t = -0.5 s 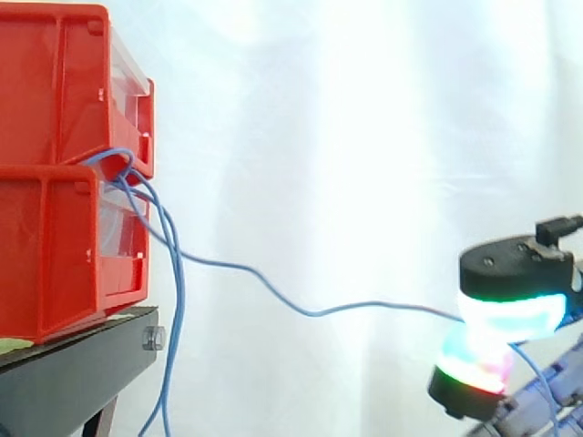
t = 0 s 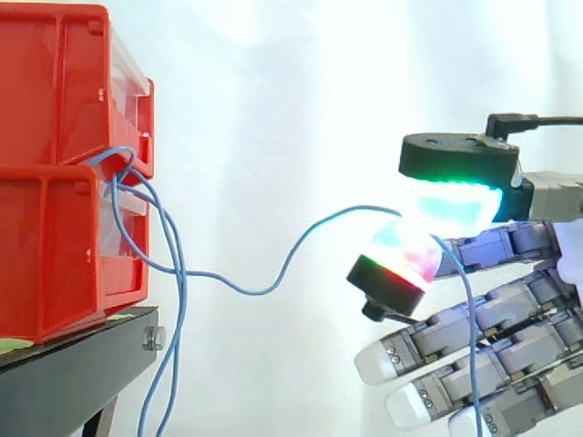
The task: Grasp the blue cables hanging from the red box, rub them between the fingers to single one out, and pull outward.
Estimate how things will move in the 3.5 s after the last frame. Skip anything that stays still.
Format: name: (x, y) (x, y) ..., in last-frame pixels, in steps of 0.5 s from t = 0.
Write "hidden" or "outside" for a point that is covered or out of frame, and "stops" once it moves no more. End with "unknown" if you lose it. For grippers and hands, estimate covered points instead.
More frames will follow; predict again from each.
robot's hand: (441, 294) (437, 288) (448, 284) (462, 279) stops

